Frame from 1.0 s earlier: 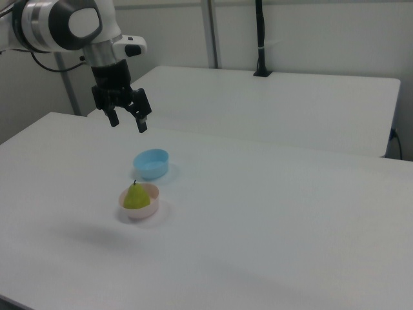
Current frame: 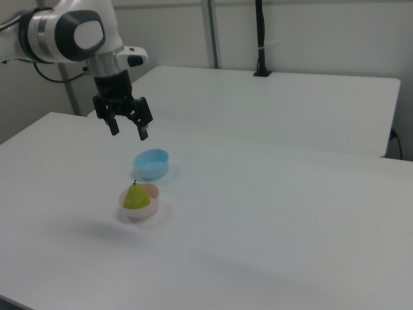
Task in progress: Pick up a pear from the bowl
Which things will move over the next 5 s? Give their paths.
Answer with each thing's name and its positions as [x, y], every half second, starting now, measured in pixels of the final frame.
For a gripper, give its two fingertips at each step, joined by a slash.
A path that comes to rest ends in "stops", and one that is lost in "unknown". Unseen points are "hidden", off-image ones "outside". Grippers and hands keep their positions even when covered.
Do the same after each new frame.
green pear: [137, 198] [137, 198] [137, 198] [137, 198] [137, 198] [137, 195] [146, 183] [155, 171] [176, 178] [209, 204] [213, 210]
gripper: [144, 138]/[118, 134] [142, 160]/[114, 158] [142, 185]/[116, 184] [147, 196]/[124, 195] [148, 199]/[129, 199] [147, 195]/[129, 194] [141, 174]/[124, 173] [150, 158]/[132, 157] [190, 176]/[171, 175] [221, 203]/[202, 200] [226, 214]/[206, 212]

